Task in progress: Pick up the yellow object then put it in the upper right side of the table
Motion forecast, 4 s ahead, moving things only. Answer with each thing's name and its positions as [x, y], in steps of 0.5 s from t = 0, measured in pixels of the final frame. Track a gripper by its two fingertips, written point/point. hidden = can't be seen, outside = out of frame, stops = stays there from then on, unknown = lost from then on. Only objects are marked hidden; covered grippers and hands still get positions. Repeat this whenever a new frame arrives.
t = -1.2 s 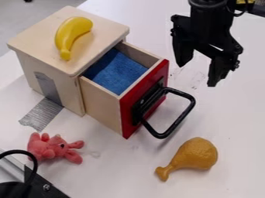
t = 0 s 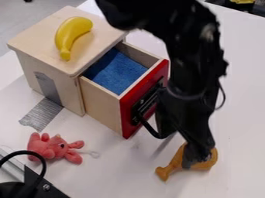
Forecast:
yellow-brown toy chicken drumstick: [190, 158] [191, 159] [193, 164] [201, 157] [216, 120] [231, 82] [246, 45] [247, 61] [247, 72]
black robot gripper: [163, 137]/[186, 168] [162, 157]/[180, 187] [165, 162]/[178, 188] [171, 158]/[179, 174] [187, 123]/[197, 137] [202, 89]/[215, 100] [218, 55]/[233, 63] [221, 71]/[236, 79] [224, 81]/[238, 88]

